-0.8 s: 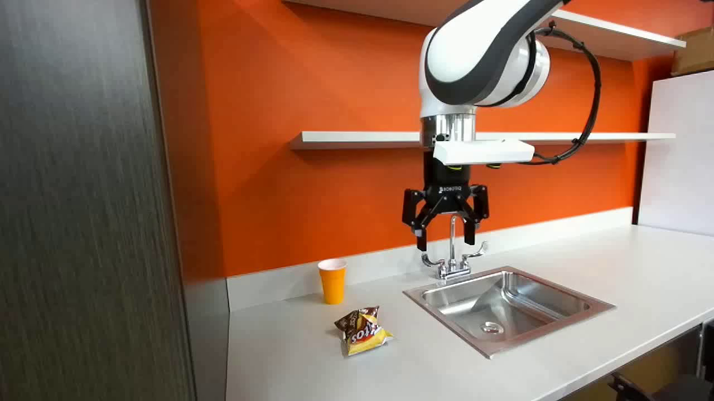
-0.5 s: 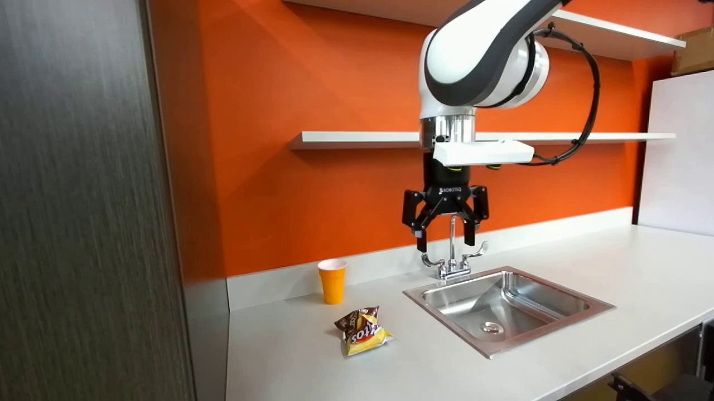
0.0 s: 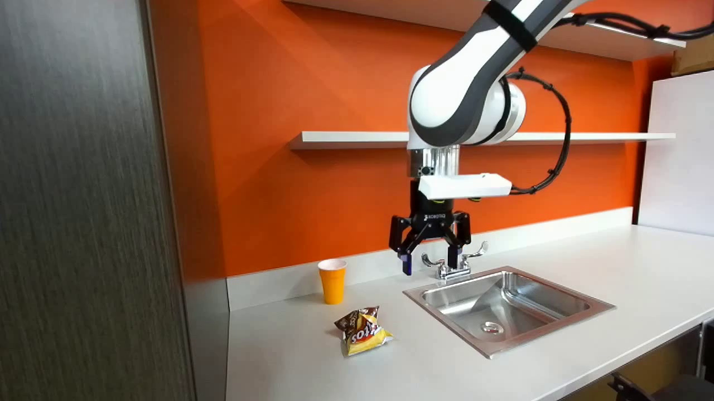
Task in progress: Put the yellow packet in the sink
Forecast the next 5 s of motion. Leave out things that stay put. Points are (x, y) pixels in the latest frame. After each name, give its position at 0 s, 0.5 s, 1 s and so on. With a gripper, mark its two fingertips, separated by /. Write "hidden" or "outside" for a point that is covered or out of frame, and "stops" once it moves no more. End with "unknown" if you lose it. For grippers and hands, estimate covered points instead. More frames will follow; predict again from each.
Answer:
yellow and brown chip packet: (363, 331) (363, 331) (363, 331) (363, 331) (363, 331) (363, 332) (364, 328) (362, 325) (359, 313) (364, 297) (389, 287)
gripper: (449, 266)/(409, 273) (422, 290)/(386, 299) (400, 299)/(367, 309) (387, 308)/(355, 318) (384, 315)/(353, 325) (379, 320)/(354, 329) (370, 323)/(362, 326) (364, 320)/(363, 320) (359, 308)/(358, 308) (362, 290)/(362, 290) (388, 283)/(388, 283)

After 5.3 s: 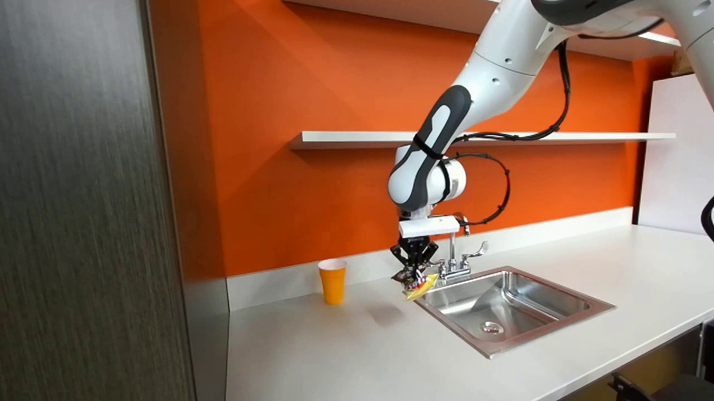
yellow and brown chip packet: (414, 281) (450, 281) (486, 281) (494, 300) (492, 320) (493, 328) stops
gripper: (415, 277)/(415, 277) (456, 273)/(456, 273) (485, 278)/(485, 278) (495, 296)/(494, 296) (492, 316)/(491, 316) (493, 325)/(493, 325) (498, 326)/(488, 326) (500, 315)/(473, 316) (493, 303)/(463, 307) (493, 298)/(464, 305) (498, 290)/(467, 299)

